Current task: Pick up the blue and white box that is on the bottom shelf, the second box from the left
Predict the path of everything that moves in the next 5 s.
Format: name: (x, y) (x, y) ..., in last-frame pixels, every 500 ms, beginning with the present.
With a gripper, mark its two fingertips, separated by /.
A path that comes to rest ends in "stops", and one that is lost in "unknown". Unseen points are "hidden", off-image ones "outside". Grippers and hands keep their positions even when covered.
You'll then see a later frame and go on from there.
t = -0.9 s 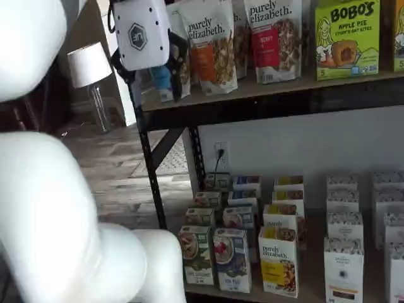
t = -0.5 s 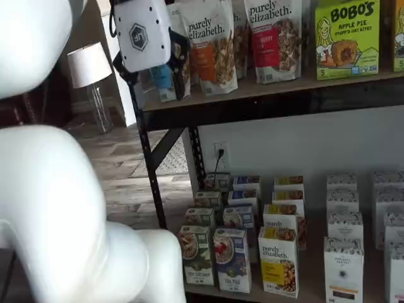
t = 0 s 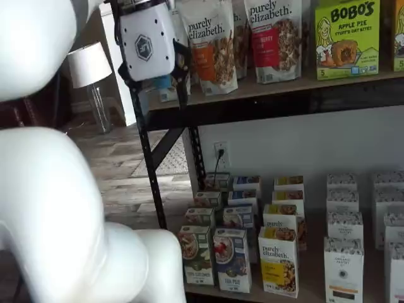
gripper: (146, 109)/(181, 103) (154, 125)/(188, 119) (159, 148)/(192, 143) (162, 170)/(194, 167) (166, 188)/(196, 186) (168, 200)/(198, 200) (173, 206)/(202, 206) (178, 208)/(207, 207) (177, 212)/(205, 212) (182, 222)/(209, 222) (195, 230)/(221, 230)

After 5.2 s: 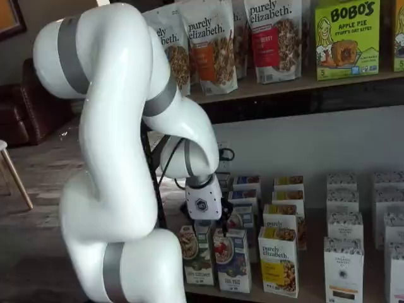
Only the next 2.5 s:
gripper: (199, 231)/(225, 231) (203, 231)/(228, 231) (205, 231)/(229, 230) (208, 230)/(231, 230) (210, 231)/(233, 230) (213, 230)/(235, 229)

